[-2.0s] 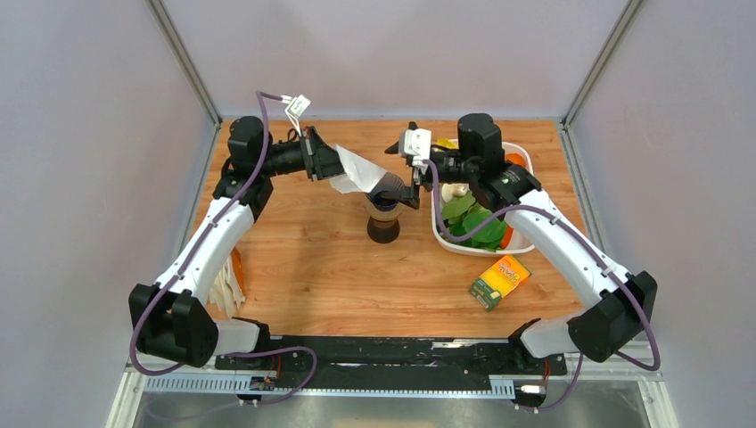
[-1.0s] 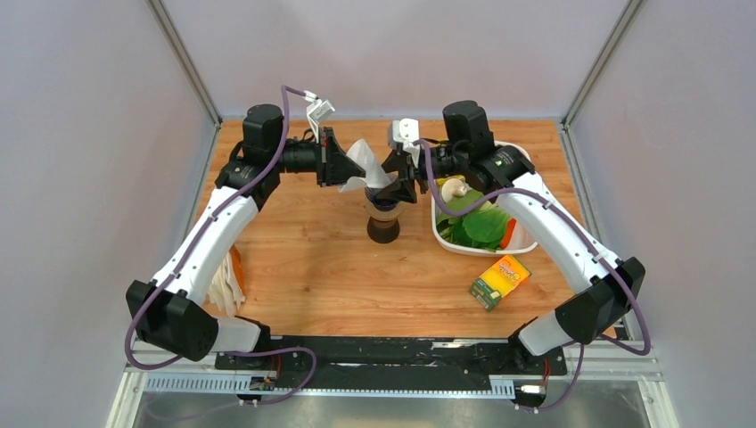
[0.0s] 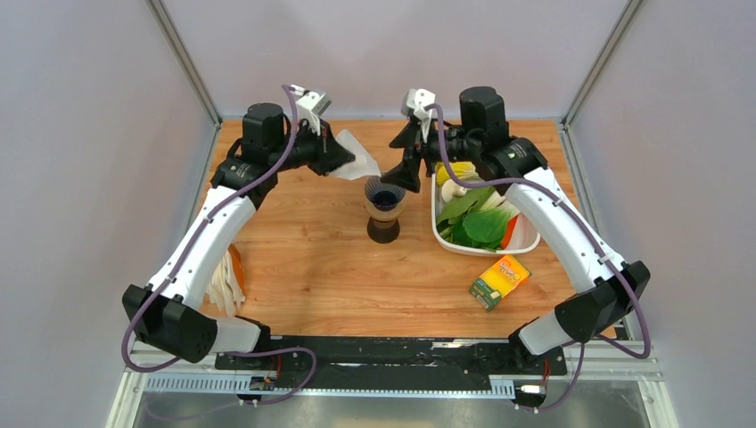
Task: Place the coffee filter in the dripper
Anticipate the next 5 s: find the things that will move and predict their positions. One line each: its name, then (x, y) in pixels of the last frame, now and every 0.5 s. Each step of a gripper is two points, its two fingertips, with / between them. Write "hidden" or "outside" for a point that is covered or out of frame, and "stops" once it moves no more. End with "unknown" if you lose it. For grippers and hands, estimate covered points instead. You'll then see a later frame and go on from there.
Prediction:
white paper coffee filter: (353, 157) (359, 121) (361, 117) (366, 115) (370, 117) (373, 116) (376, 115) (391, 138) (403, 163) (399, 166) (395, 170)
robot's left gripper: (355, 156)/(355, 156) (353, 114)/(353, 114) (346, 103)/(346, 103) (354, 99)/(354, 99) (360, 107)/(360, 107) (366, 108)/(366, 108) (367, 112)/(373, 113) (359, 121)/(378, 133) (340, 135)/(348, 158) (373, 163)/(374, 186) (380, 176)/(380, 176)
robot's right gripper: (382, 177)/(391, 145) (385, 122)/(411, 100) (380, 124)/(409, 102) (371, 116)/(402, 100) (378, 111)/(402, 102) (386, 108)/(393, 106) (385, 110)/(385, 110) (405, 107)/(405, 107) (401, 148)/(401, 148) (389, 164)/(389, 164) (387, 171)/(386, 166)

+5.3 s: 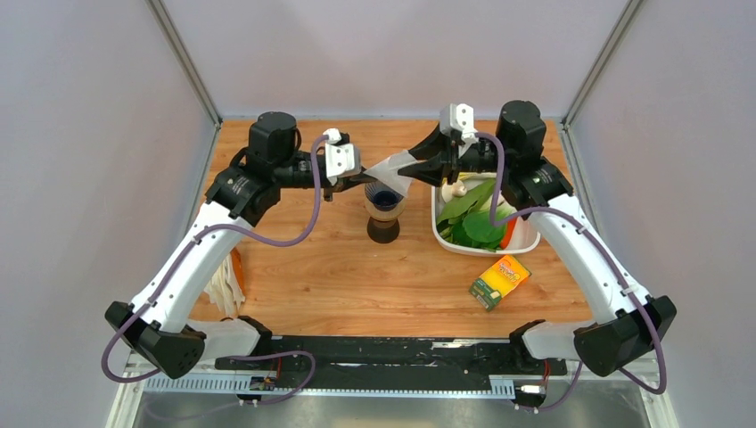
white paper coffee filter: (392, 173) (390, 149) (389, 127) (389, 124) (393, 130) (392, 133) (392, 140) (394, 140) (395, 140) (397, 138) (396, 131)
robot's left gripper: (378, 178)/(378, 178) (373, 157)/(373, 157) (380, 147)/(380, 147) (383, 149)/(383, 149) (381, 147)/(384, 168) (387, 151)/(387, 151) (386, 145)/(386, 149) (387, 129)/(387, 141) (388, 127)/(388, 127) (387, 118)/(387, 139) (387, 156)/(387, 156)
robot's right gripper: (398, 171)/(399, 157) (416, 177)/(422, 134) (393, 171)/(397, 130) (389, 147)/(391, 136) (397, 146)/(397, 146) (397, 154)/(397, 154) (397, 158)/(397, 158) (400, 158)/(400, 158) (403, 167)/(405, 147) (405, 160)/(405, 160) (405, 162)/(405, 162)

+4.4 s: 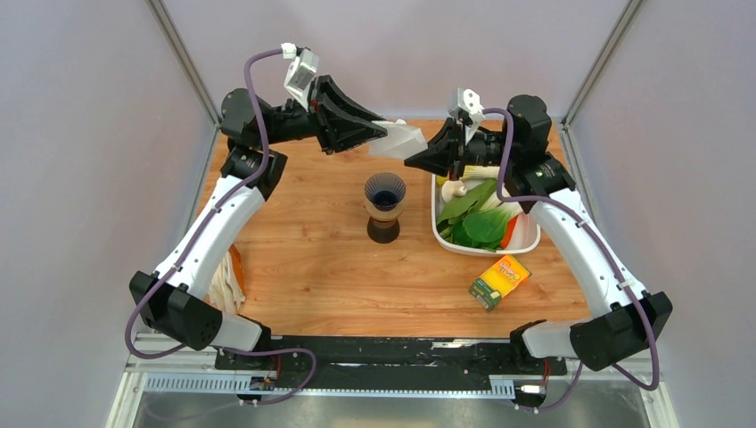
white paper coffee filter: (397, 140) (396, 133) (396, 126) (396, 121) (396, 123) (399, 137) (387, 164) (380, 177) stops
robot's left gripper: (387, 121)/(387, 130) (387, 149)/(387, 159) (385, 150)/(385, 150) (385, 141)/(385, 141) (387, 143)/(387, 143) (338, 115)/(347, 125) (360, 117)/(373, 132) (374, 149)/(381, 158) (381, 154)/(381, 154) (386, 159)/(386, 159) (389, 154)/(389, 154)
robot's right gripper: (405, 160)/(405, 160) (405, 162)/(405, 162) (426, 138)/(432, 111) (419, 137)/(423, 118) (403, 139)/(404, 133) (412, 145)/(412, 145) (399, 174)/(399, 174) (391, 184)/(391, 184) (391, 190)/(390, 187) (392, 201)/(391, 175) (392, 208)/(390, 193)

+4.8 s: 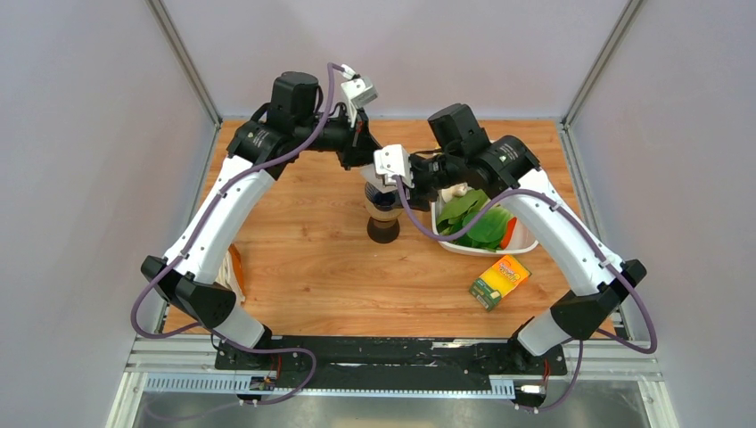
white paper coffee filter: (379, 175) (383, 178) (387, 180) (387, 184) (385, 185) (384, 184) (384, 184) (384, 185) (384, 187) stops
robot's left gripper: (389, 157)/(389, 157) (388, 151)/(388, 151) (384, 156)/(384, 156) (385, 167)/(385, 167) (368, 163)/(379, 170) (360, 157)/(363, 160) (368, 176)/(369, 176) (369, 186)/(370, 187) (352, 162)/(361, 168) (298, 135)/(309, 136) (296, 143)/(307, 143)
robot's right gripper: (393, 206)/(390, 183) (394, 220)/(386, 187) (410, 172)/(418, 127) (422, 161)/(438, 130) (410, 161)/(421, 141) (391, 170)/(395, 163) (391, 176)/(394, 172) (390, 182)/(392, 179) (380, 183)/(382, 179) (379, 193)/(379, 193) (382, 204)/(382, 204)

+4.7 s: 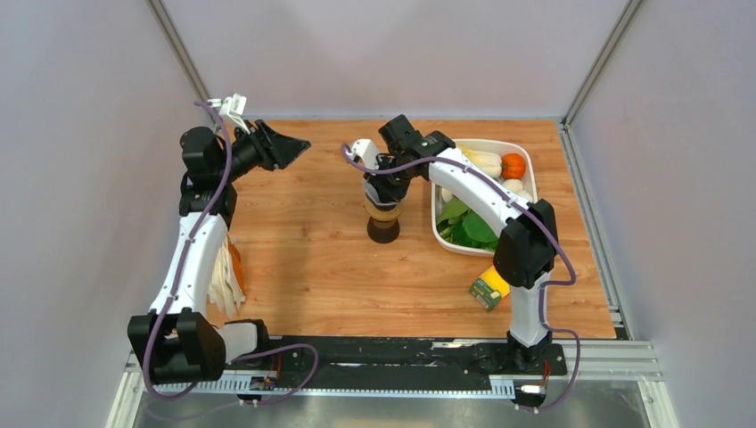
robot's left gripper: (297, 141)/(308, 142) (296, 144)/(307, 144) (298, 147)/(308, 147) (321, 177)/(322, 177) (351, 187)/(351, 187) (358, 186)/(358, 186) stops
robot's right gripper: (383, 201)/(383, 201) (382, 204)/(382, 204) (378, 204)/(378, 204) (378, 204)/(378, 204) (378, 204)/(378, 204) (378, 204)/(378, 204) (378, 204)/(378, 204) (378, 202)/(378, 202) (376, 196)/(376, 196) (376, 186)/(376, 186) (381, 169)/(381, 169)

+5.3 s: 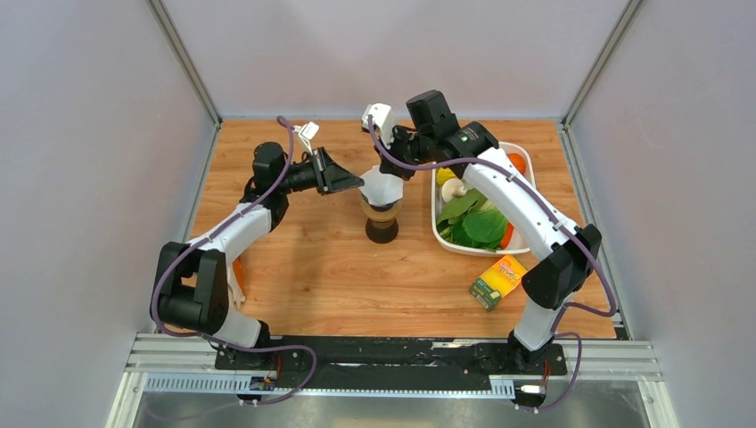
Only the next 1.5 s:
robot's left gripper: (363, 181)/(364, 181) (355, 157)/(363, 161) (303, 122)/(320, 128) (282, 180)/(304, 182)
robot's right gripper: (382, 170)/(382, 170) (403, 147)/(404, 146) (496, 127)/(509, 122) (488, 179)/(516, 170)

